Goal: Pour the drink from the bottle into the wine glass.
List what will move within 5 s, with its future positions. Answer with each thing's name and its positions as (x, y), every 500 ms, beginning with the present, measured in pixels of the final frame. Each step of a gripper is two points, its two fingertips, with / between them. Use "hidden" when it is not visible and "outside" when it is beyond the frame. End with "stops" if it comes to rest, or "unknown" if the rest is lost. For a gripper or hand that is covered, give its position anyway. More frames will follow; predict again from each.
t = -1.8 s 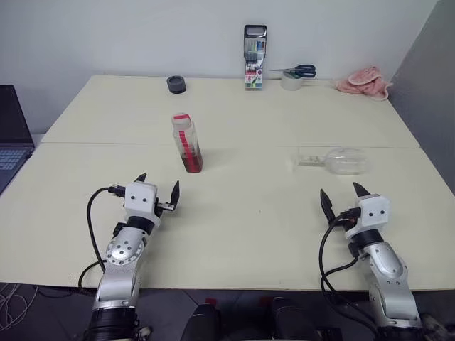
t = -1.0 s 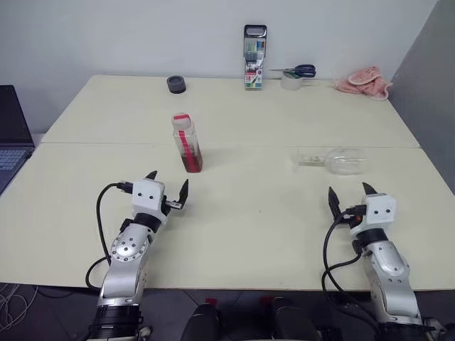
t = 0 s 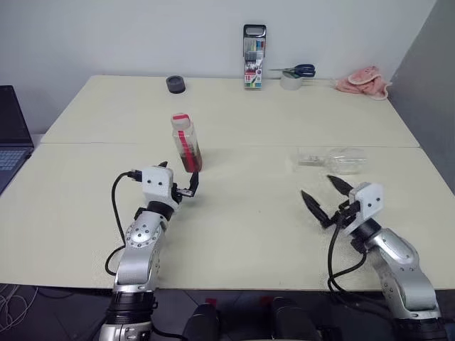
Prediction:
clear bottle with red stripe: (188, 145) (190, 144) (190, 144) (191, 144) (205, 150) (240, 167) (256, 175) (263, 176) (263, 171) stops
white cap with red stripe: (181, 120) (183, 119) (184, 119) (186, 119) (202, 125) (241, 142) (260, 151) (267, 152) (266, 147) stops
left gripper: (167, 161)/(197, 168) (170, 148)/(200, 153) (175, 134)/(206, 137) (180, 126)/(207, 128) (199, 132)/(217, 135) (246, 149)/(257, 159) (266, 159)/(272, 173) (274, 161)/(278, 175) (274, 155)/(279, 169) stops
right gripper: (301, 190)/(327, 175) (274, 206)/(290, 178) (272, 201)/(287, 171) (270, 197)/(285, 167) (272, 189)/(288, 160) (270, 169)/(290, 142) (252, 159)/(274, 139) (250, 151)/(267, 137) (249, 149)/(272, 132) (248, 147)/(277, 126) (245, 146)/(269, 127)

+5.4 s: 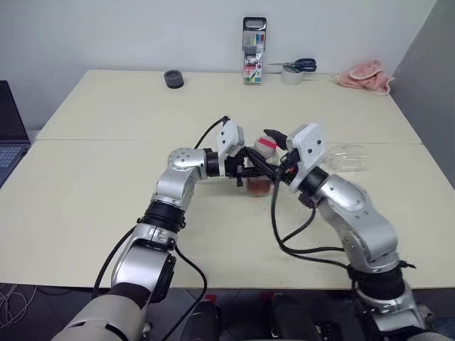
right gripper: (245, 147)/(264, 130) (247, 152)/(257, 135) (245, 148)/(260, 132) (243, 141)/(268, 126) (244, 146)/(259, 133) (247, 154)/(262, 127) (247, 149)/(269, 122) (242, 142)/(269, 125) (243, 146)/(259, 132) (249, 154)/(265, 127) (250, 153)/(271, 125)

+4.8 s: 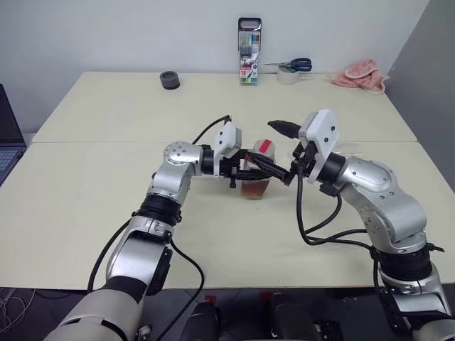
right gripper: (247, 152)/(267, 123) (255, 154)/(277, 127) (257, 156)/(279, 129) (262, 155)/(284, 129) (268, 151)/(291, 125) (250, 168)/(269, 136) (252, 162)/(273, 132) (255, 156)/(277, 129) (257, 160)/(278, 132) (252, 161)/(272, 135) (252, 158)/(265, 140)

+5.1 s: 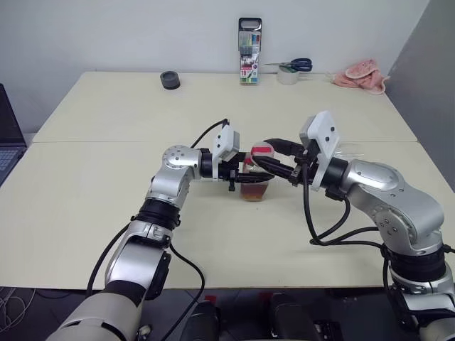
clear bottle with red stripe: (257, 175) (251, 174) (224, 156) (185, 142) (150, 142) (141, 143) (139, 144) (142, 144) (140, 145) (134, 147) (132, 148)
white cap with red stripe: (262, 152) (286, 151) (324, 208) (326, 209) (328, 210) hidden (324, 209) hidden hidden (321, 208) (319, 208)
clear wine glass: (328, 156) (329, 156) (327, 156) (329, 157) (331, 158) (331, 158) (329, 157) (330, 158) (329, 157) (324, 154) (321, 149)
left gripper: (270, 159)/(274, 177) (263, 158)/(269, 175) (232, 139)/(241, 151) (185, 125)/(199, 133) (144, 124)/(161, 127) (134, 134)/(160, 138) (133, 159)/(164, 164) (177, 168)/(200, 185) (217, 172)/(230, 199) (231, 177)/(237, 209) (230, 176)/(237, 207)
right gripper: (252, 157)/(264, 141) (274, 157)/(288, 141) (301, 211)/(329, 201) (283, 202)/(305, 186) (236, 179)/(254, 154) (221, 175)/(239, 148) (231, 193)/(250, 167) (261, 181)/(281, 175) (287, 157)/(301, 168) (302, 147)/(308, 161) (301, 148)/(305, 154)

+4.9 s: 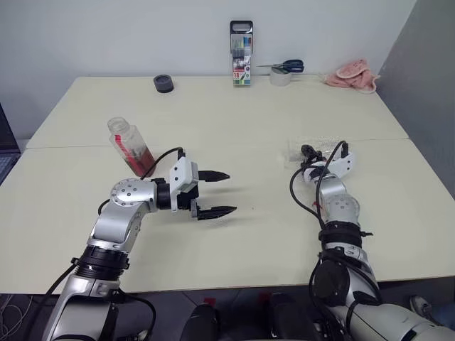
clear bottle with red stripe: (132, 148) (133, 148) (133, 148) (134, 147) (136, 146) (134, 147) (134, 147) (137, 146) (146, 143) stops
clear wine glass: (323, 151) (312, 142) (266, 144) (233, 137) (231, 146) (230, 146) (230, 146) (231, 145) (238, 145) stops
left gripper: (230, 176)/(237, 207) (227, 177)/(236, 207) (198, 176)/(216, 199) (170, 169)/(194, 187) (165, 156)/(191, 174) (173, 138)/(199, 159) (174, 141)/(201, 162) (151, 177)/(181, 188) (121, 175)/(154, 179) (125, 159)/(157, 166) (129, 148)/(161, 156)
right gripper: (304, 147)/(307, 154) (289, 152)/(297, 155) (256, 155)/(260, 155) (225, 151)/(228, 147) (223, 158)/(229, 157) (215, 169)/(238, 153) (226, 178)/(243, 158) (247, 207)/(258, 178) (233, 209)/(244, 176) (231, 208)/(242, 175) (228, 205)/(240, 170)

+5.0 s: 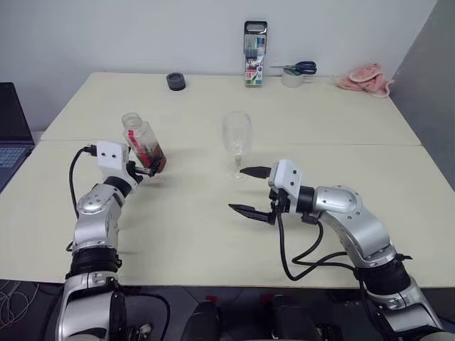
clear bottle with red stripe: (144, 143) (141, 143) (178, 117) (197, 100) (203, 94) (206, 86) (205, 78) (203, 77) (203, 77) (203, 77) (200, 87)
left gripper: (129, 148)/(161, 156) (134, 141)/(152, 146) (178, 110)/(193, 119) (200, 86)/(203, 104) (209, 81)/(208, 102) (214, 71)/(209, 94) (211, 64)/(206, 87) (208, 63)/(203, 85) (209, 63)/(203, 85) (208, 63)/(203, 85) (201, 72)/(202, 94)
right gripper: (228, 205)/(240, 170) (223, 199)/(235, 164) (247, 170)/(267, 139) (250, 157)/(274, 131) (255, 159)/(277, 134) (256, 160)/(278, 135) (256, 161)/(278, 135) (256, 161)/(278, 135) (256, 161)/(278, 135) (256, 161)/(277, 135) (250, 151)/(274, 125)

